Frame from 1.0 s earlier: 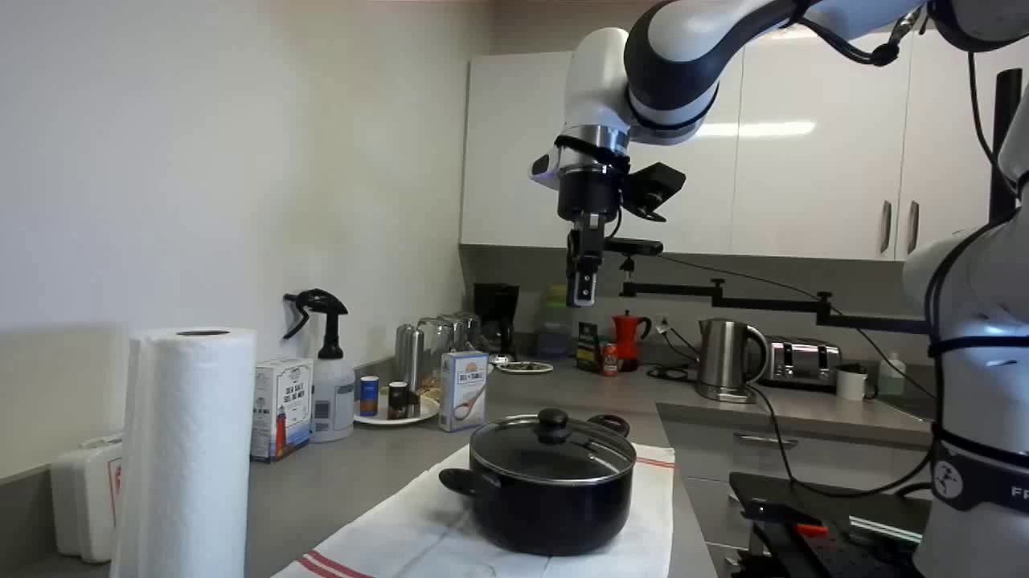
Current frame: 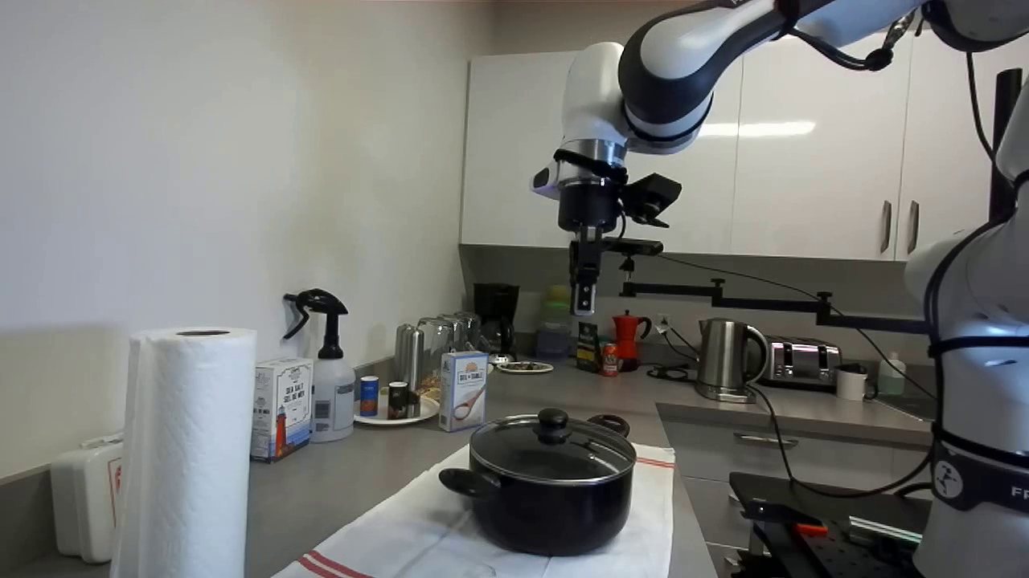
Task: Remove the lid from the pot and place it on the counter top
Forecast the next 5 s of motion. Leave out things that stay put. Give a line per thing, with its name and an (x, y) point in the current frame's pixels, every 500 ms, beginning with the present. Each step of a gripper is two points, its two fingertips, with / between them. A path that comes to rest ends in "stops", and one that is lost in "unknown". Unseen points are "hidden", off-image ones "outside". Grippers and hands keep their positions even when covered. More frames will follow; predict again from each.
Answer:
glass pot lid with black knob: (553, 446) (553, 446) (553, 446) (553, 446) (553, 446) (552, 446) (553, 445) (558, 438) (558, 439) (553, 463) (551, 521)
gripper: (576, 316)/(582, 317) (578, 341)/(573, 350) (577, 375)/(565, 389) (572, 400)/(558, 416) (567, 413)/(552, 430) (561, 422)/(553, 431) (562, 422)/(553, 431) (568, 411)/(561, 420) (569, 407)/(566, 418) (559, 419)/(561, 435) (557, 469)/(568, 496)

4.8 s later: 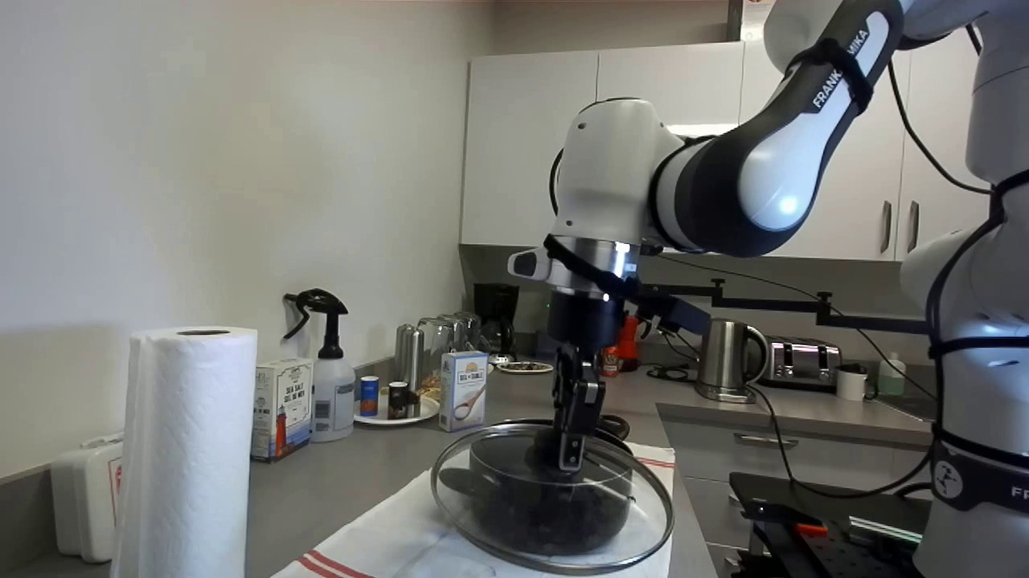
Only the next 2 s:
glass pot lid with black knob: (553, 490) (547, 568) (535, 576) (519, 576) (500, 576)
gripper: (558, 443)/(565, 465) (555, 518)/(570, 551) (547, 576)/outside outside outside

